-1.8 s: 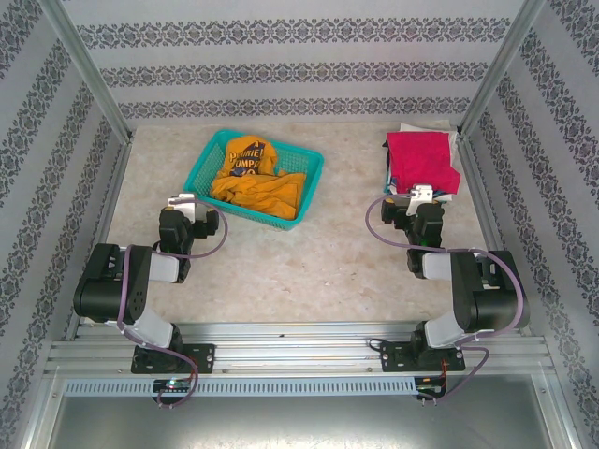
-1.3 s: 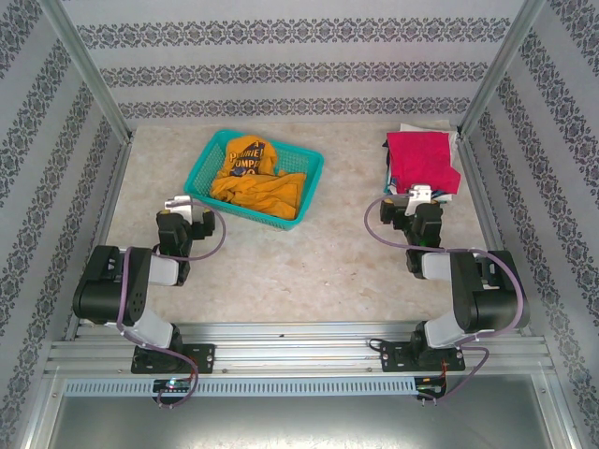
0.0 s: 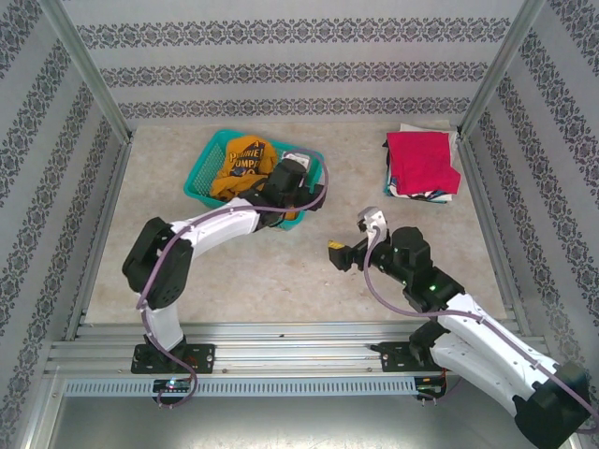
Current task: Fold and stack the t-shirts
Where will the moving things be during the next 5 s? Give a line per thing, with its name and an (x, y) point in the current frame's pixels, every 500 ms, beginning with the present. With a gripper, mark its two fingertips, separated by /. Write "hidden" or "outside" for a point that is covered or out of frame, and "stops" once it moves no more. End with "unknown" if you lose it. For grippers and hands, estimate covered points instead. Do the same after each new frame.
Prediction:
teal plastic basket: (255, 179) (235, 172) (205, 165) (173, 152) (163, 141) stops
orange printed t-shirt: (256, 180) (237, 173) (207, 165) (175, 151) (166, 139) (169, 138) (172, 138) (174, 137) (192, 123) (237, 171) (256, 192)
robot's left gripper: (286, 181)/(318, 189) (300, 199)/(309, 201) (261, 180)/(266, 180) (227, 158)/(232, 158) (217, 144)/(222, 144) (199, 142)/(229, 142) (153, 138)/(183, 132) (165, 132)/(165, 132) (190, 67)/(190, 67) (230, 107)/(247, 108) (212, 167)/(245, 166)
robot's right gripper: (330, 242)/(357, 223) (323, 252)/(348, 232) (317, 251)/(341, 232) (303, 252)/(326, 231) (300, 252)/(323, 230) (299, 254)/(322, 231) (298, 255)/(321, 232) (298, 256)/(321, 234) (293, 257)/(315, 235) (287, 251)/(309, 229) (288, 215)/(317, 207)

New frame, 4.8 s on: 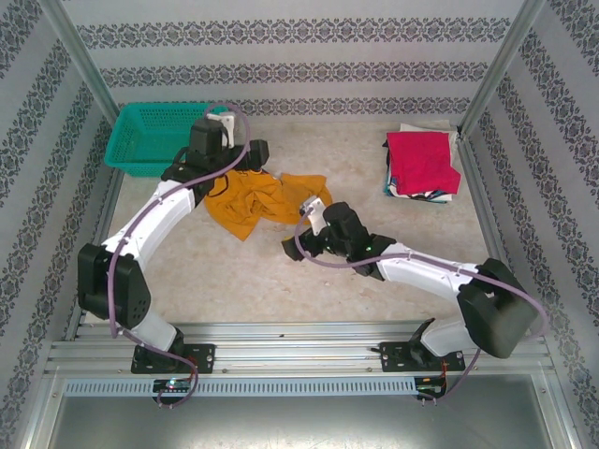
orange printed t-shirt: (261, 196) (251, 188) (256, 186) (262, 185) (272, 178) (306, 143) (301, 166) (294, 148) (295, 161) (294, 174) (290, 181)
robot's left gripper: (230, 146)/(262, 146) (215, 215)/(245, 211) (229, 229)/(246, 228) (240, 217)/(240, 217) (231, 154)/(231, 154) (201, 90)/(201, 90) (188, 92)/(189, 92) (205, 59)/(205, 59) (180, 52)/(181, 52) (190, 224)/(219, 219) (195, 227)/(224, 217)
robot's right gripper: (286, 239)/(311, 221) (293, 209)/(320, 208) (292, 210)/(317, 213) (309, 205)/(309, 205) (327, 151)/(327, 151) (386, 96)/(386, 96) (398, 103)/(398, 103) (370, 72)/(370, 72) (390, 48)/(390, 48) (351, 215)/(372, 219) (346, 211)/(370, 217)

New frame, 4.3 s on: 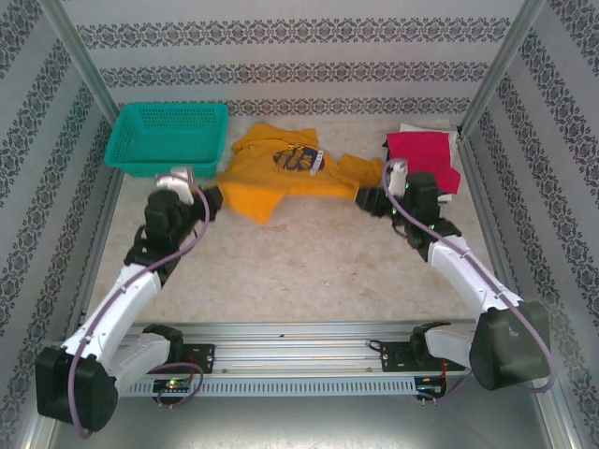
orange printed t-shirt: (296, 171) (291, 179) (286, 186) (283, 192) (282, 195) (280, 199) (274, 204) (272, 206) (276, 208) (282, 209) (282, 209)
robot's left gripper: (201, 186)/(215, 184) (186, 224)/(216, 214) (213, 218)/(229, 212) (227, 225)/(228, 225) (227, 227)/(227, 227) (221, 238)/(221, 238) (213, 248)/(213, 248) (210, 248)/(211, 248) (210, 249)/(210, 248) (196, 235)/(211, 229) (200, 225)/(216, 218)
robot's right gripper: (357, 190)/(367, 190) (354, 209)/(377, 214) (329, 206)/(350, 209) (317, 189)/(334, 187) (331, 198)/(331, 198) (374, 207)/(382, 209) (305, 193)/(319, 190) (328, 206)/(328, 206) (380, 230)/(380, 230) (400, 245)/(403, 246) (390, 234)/(408, 243)

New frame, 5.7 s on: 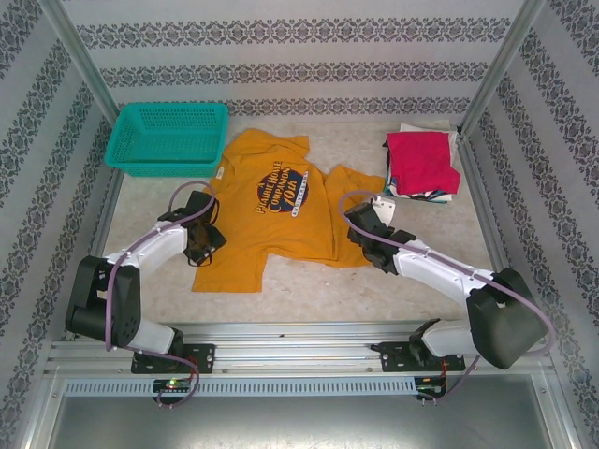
orange printed t-shirt: (283, 210) (283, 210) (283, 210) (283, 210) (282, 207) (283, 200) (289, 195) (300, 178) (300, 177) (291, 113) (291, 103)
robot's left gripper: (205, 254)/(218, 244) (211, 261)/(216, 256) (217, 251)/(217, 251) (217, 251)/(217, 251) (212, 254)/(212, 254) (194, 224)/(194, 224) (186, 196)/(186, 196) (158, 119)/(158, 118) (176, 101)/(176, 101) (173, 36)/(173, 35) (145, 37)/(145, 36)
robot's right gripper: (359, 224)/(378, 230) (358, 226)/(377, 233) (382, 245)/(396, 255) (381, 247)/(393, 255) (390, 237)/(390, 237) (412, 215)/(412, 215) (415, 203)/(415, 203) (450, 128)/(450, 128) (437, 89)/(437, 89) (427, 33)/(427, 33) (452, 27)/(452, 27)

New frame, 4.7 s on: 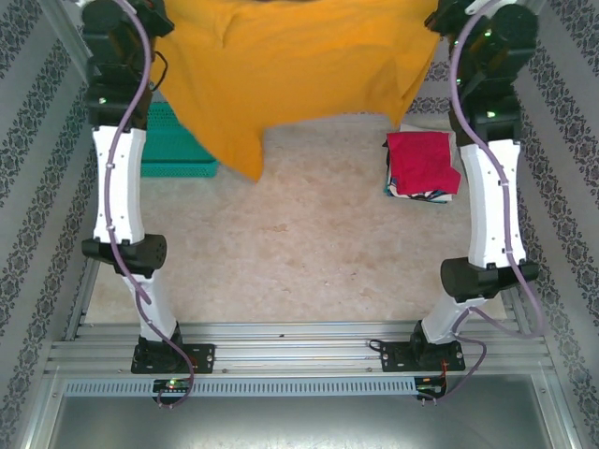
orange printed t-shirt: (287, 67) (293, 127) (295, 191) (296, 197) (295, 199) (294, 199) (293, 199) (310, 212) (316, 217) stops
robot's left gripper: outside (179, 122)/(179, 122) (203, 233)/(203, 232) (193, 241)/(205, 229) (213, 204)/(239, 190) (226, 168)/(251, 155) (218, 171)/(242, 157) (238, 186)/(265, 176) (262, 206)/(286, 202) (263, 217)/(281, 211) (266, 208)/(266, 207)
robot's right gripper: outside (422, 115)/(422, 115) (400, 231)/(400, 231) (399, 229)/(418, 244) (324, 197)/(348, 201) (312, 207)/(335, 211) (310, 205)/(332, 209) (339, 213)/(360, 223) (336, 215)/(357, 224) (341, 211)/(361, 221) (342, 214)/(362, 223)

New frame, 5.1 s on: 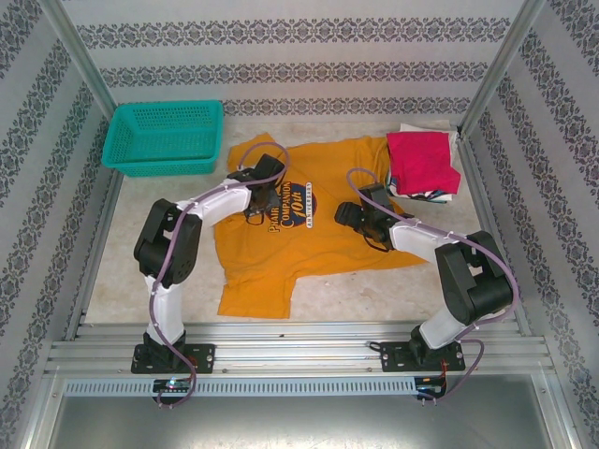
orange printed t-shirt: (316, 217) (311, 217) (311, 217) (310, 217) (304, 212) (299, 209) stops
robot's left gripper: (261, 204)/(261, 204) (224, 177)/(224, 177) (209, 174)/(228, 164) (228, 198)/(254, 186) (227, 204)/(248, 190) (218, 206)/(243, 190) (209, 259)/(230, 240) (206, 284)/(218, 269) (207, 284)/(219, 270) (204, 275)/(215, 261) (208, 277)/(220, 259)

